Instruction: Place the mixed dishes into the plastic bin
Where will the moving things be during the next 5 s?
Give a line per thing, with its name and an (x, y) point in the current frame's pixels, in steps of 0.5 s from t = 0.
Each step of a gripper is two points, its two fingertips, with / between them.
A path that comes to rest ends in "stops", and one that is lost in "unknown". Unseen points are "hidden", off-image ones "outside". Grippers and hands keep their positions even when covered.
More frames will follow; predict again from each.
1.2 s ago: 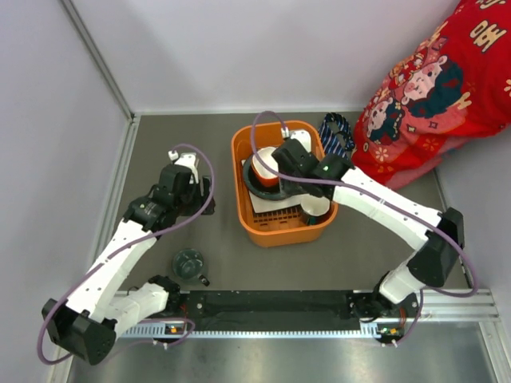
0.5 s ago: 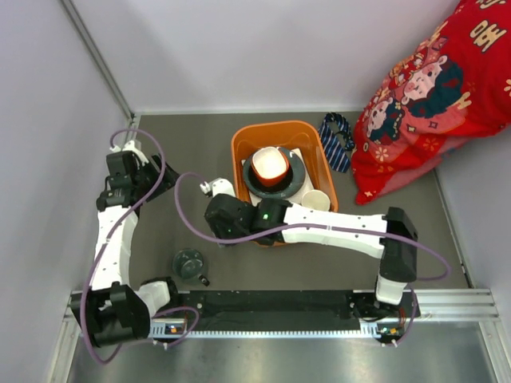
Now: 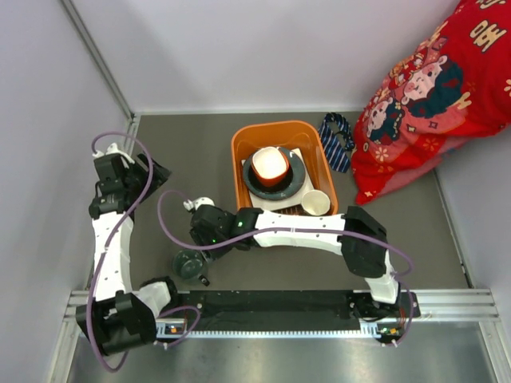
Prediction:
dark green mug: (189, 265) (189, 265) (190, 269) (193, 273) (200, 265) (231, 216) (255, 195) (265, 205) (267, 216) stops
robot's right gripper: (204, 257)/(214, 250) (197, 260)/(207, 253) (196, 266)/(206, 259) (198, 267)/(200, 265) (209, 260)/(210, 259) (233, 192)/(234, 192) (275, 186)/(276, 186) (278, 202)/(279, 201) (276, 209)/(277, 208) (273, 212)/(277, 210) (270, 208)/(279, 203)

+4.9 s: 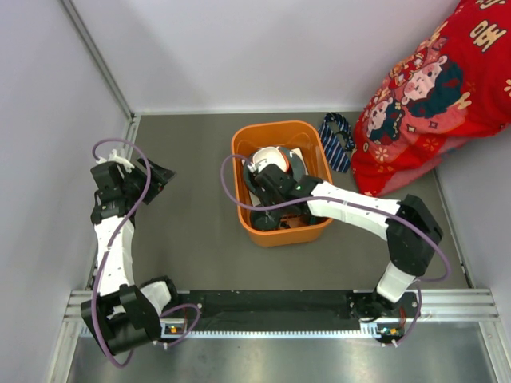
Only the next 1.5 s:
robot's left gripper: (163, 185)/(175, 172) (162, 186)/(174, 172) (148, 188)/(164, 169) (145, 188)/(162, 169)
robot's right gripper: (270, 211)/(278, 206) (280, 174)/(311, 167) (369, 164)/(400, 178) (379, 173)/(411, 188)

